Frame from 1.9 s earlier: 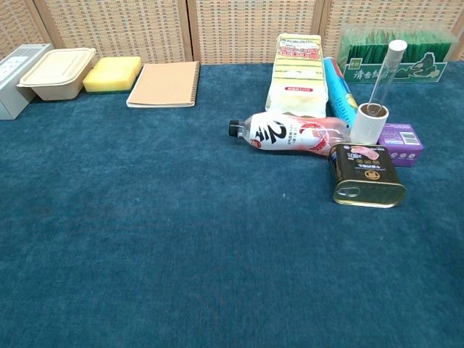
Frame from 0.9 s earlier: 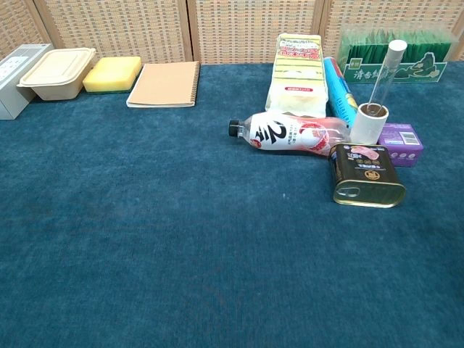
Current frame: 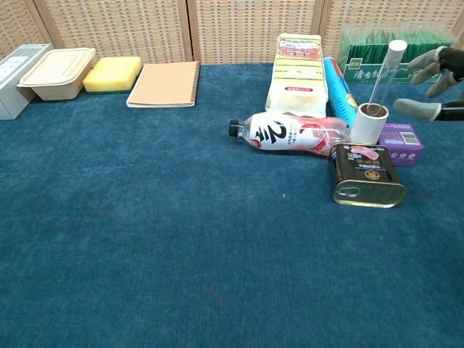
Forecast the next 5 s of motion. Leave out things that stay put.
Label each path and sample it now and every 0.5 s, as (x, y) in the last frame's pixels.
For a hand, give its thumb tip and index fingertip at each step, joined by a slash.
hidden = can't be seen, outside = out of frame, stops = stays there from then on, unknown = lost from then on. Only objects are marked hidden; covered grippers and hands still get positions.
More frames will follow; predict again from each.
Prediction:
clear test tube with white cap: (381, 88) (381, 88) (381, 88) (381, 88) (381, 88) (380, 89) (377, 92) (375, 94) (374, 94) (371, 95) (362, 93)
right robot hand: (396, 105)/(410, 67) (365, 103)/(382, 64) (357, 101)/(373, 60) (360, 110)/(370, 71) (368, 114)/(369, 79) (367, 111)/(370, 85) (362, 111)/(366, 89) (356, 106)/(360, 87) (353, 102)/(358, 86) (348, 98)/(355, 86) (339, 95)/(348, 83)

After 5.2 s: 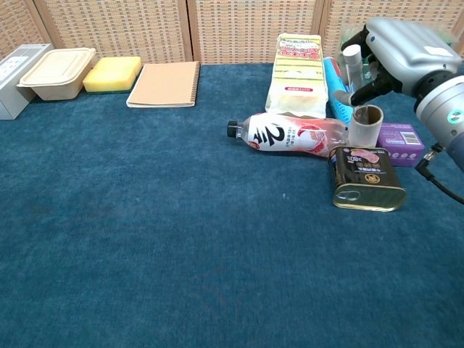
clear test tube with white cap: (358, 91) (356, 85) (353, 72) (352, 56) (360, 40) (349, 21) (334, 12) (358, 15) (360, 10) (386, 44) (386, 59)
right robot hand: (336, 94)/(346, 82) (331, 84)/(343, 74) (328, 68)/(341, 58) (325, 49)/(339, 37) (332, 24)/(348, 11) (326, 8)/(344, 0) (312, 0)/(330, 0) (336, 0)/(355, 0) (338, 0)/(357, 0) (354, 23)/(378, 14) (349, 45)/(375, 29)

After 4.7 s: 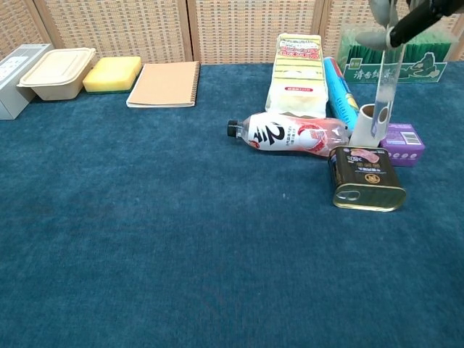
clear test tube with white cap: (392, 57) (381, 61) (378, 74) (365, 77) (360, 82) (365, 81) (369, 112) (358, 92) (338, 47) (337, 21) (356, 14)
right robot hand: (357, 38)/(383, 23) (344, 50)/(370, 34) (342, 71)/(366, 56) (329, 80)/(352, 65) (323, 84)/(347, 68) (329, 82)/(350, 65) (334, 118)/(350, 103) (323, 99)/(340, 82) (304, 41)/(323, 21) (306, 9)/(325, 1) (326, 0)/(346, 0)

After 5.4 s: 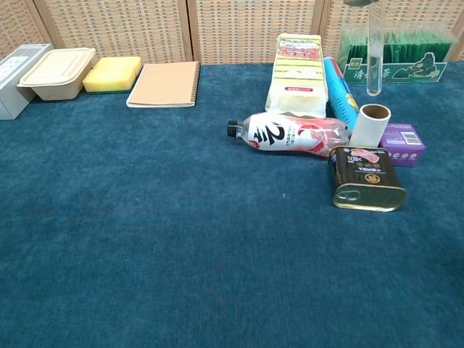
clear test tube with white cap: (376, 19) (388, 30) (384, 36) (375, 43) (375, 44) (385, 45) (388, 51) (384, 59) (375, 67) (373, 71) (374, 80)
right robot hand: (345, 1)/(365, 0) (356, 15)/(377, 0) (353, 22)/(373, 6) (344, 30)/(364, 15) (346, 34)/(365, 20) (357, 36)/(376, 22) (360, 44)/(379, 30) (357, 50)/(376, 38) (348, 62)/(367, 51) (345, 68)/(364, 57) (346, 81)/(364, 69)

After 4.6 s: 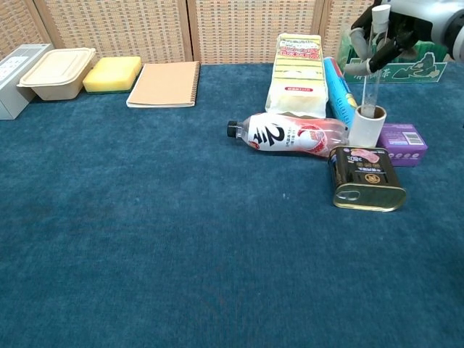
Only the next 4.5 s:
clear test tube with white cap: (373, 72) (374, 82) (376, 86) (370, 84) (365, 83) stops
right robot hand: (344, 69)/(364, 57) (347, 84)/(364, 72) (348, 89)/(366, 79) (350, 95)/(360, 86) (356, 91)/(355, 78) (364, 85)/(363, 66) (378, 76)/(372, 57) (406, 66)/(395, 41) outside outside

